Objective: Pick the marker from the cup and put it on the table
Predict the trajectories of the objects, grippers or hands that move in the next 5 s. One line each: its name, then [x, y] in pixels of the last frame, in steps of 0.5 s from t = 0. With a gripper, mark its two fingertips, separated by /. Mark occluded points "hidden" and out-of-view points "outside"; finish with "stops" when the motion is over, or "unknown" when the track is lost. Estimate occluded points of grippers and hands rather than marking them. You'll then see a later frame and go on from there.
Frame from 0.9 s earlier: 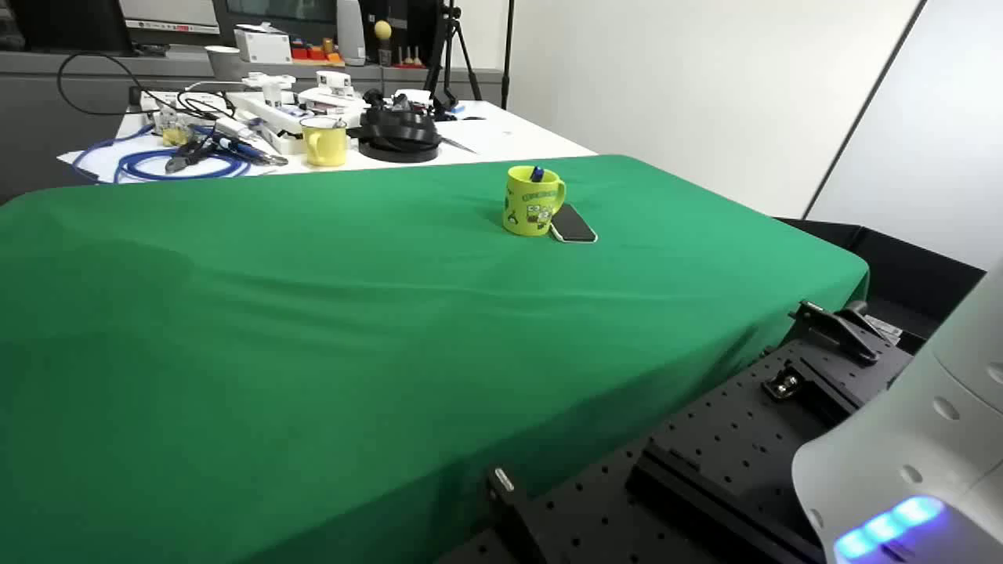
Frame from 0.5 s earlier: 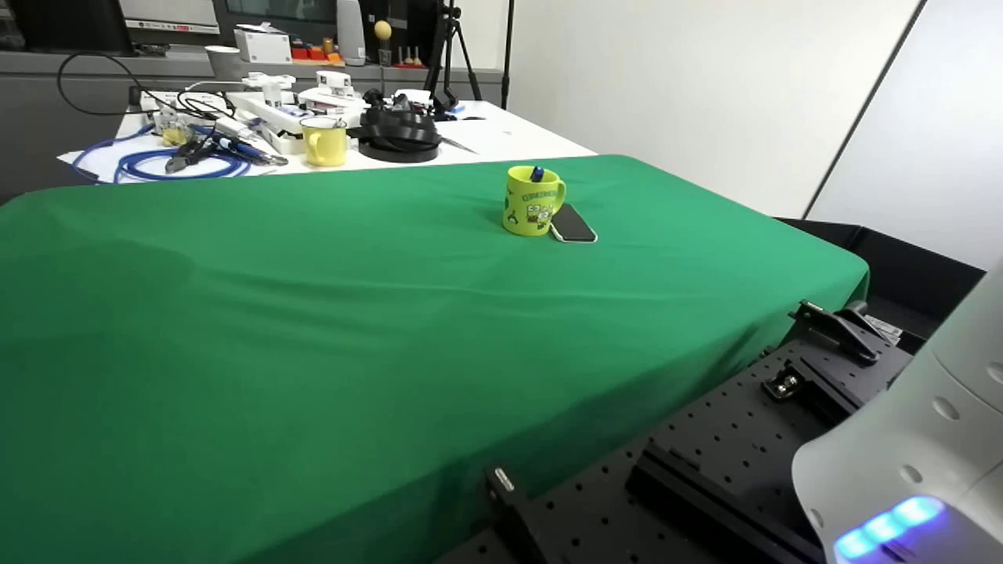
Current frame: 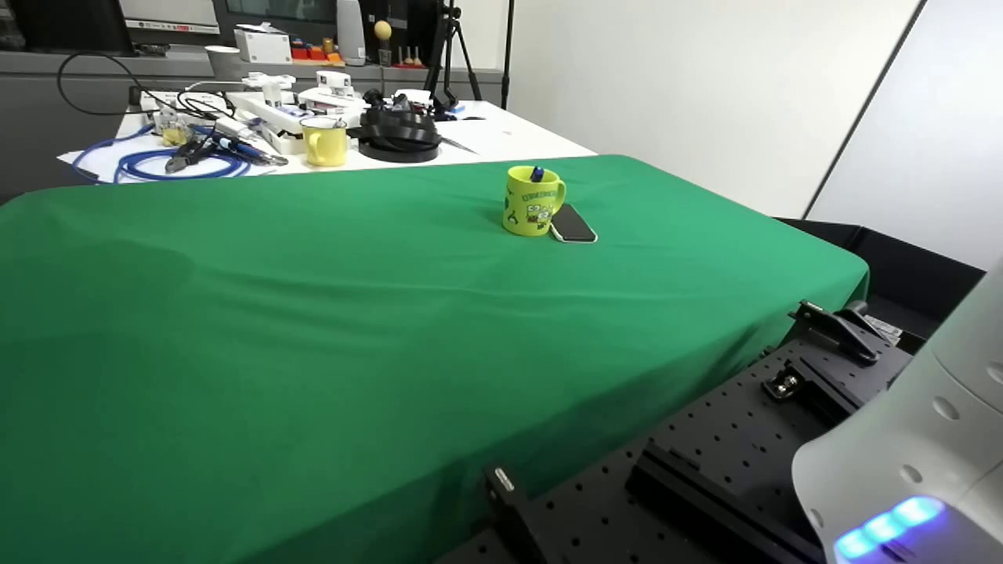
gripper: outside outside [613, 29]/[561, 24] [608, 64]/[559, 53] [607, 61]/[557, 49] [584, 106]/[530, 96] [573, 158]/[519, 148] [572, 172]/[521, 162] [563, 181]/[516, 172] [548, 183]/[527, 179] [548, 159]/[538, 157]

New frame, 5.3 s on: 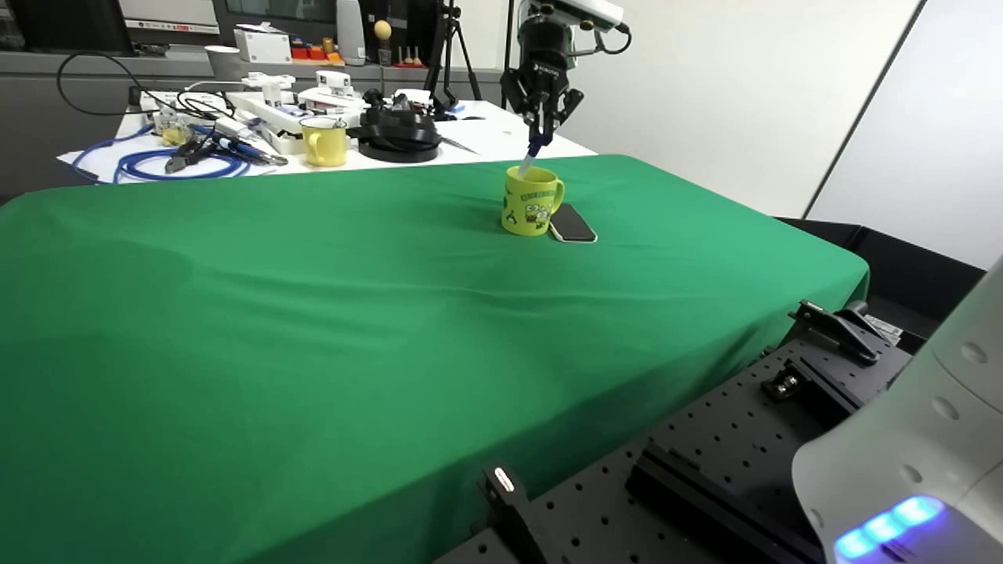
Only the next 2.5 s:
white marker with blue cap: [527, 161] [499, 119] [453, 132] [405, 188] [388, 216] [386, 227]
gripper: [546, 144]/[535, 141] [530, 93]/[519, 88] [488, 101]/[479, 98] [425, 188]/[416, 190] [425, 226]/[413, 229] [448, 181]/[411, 187]

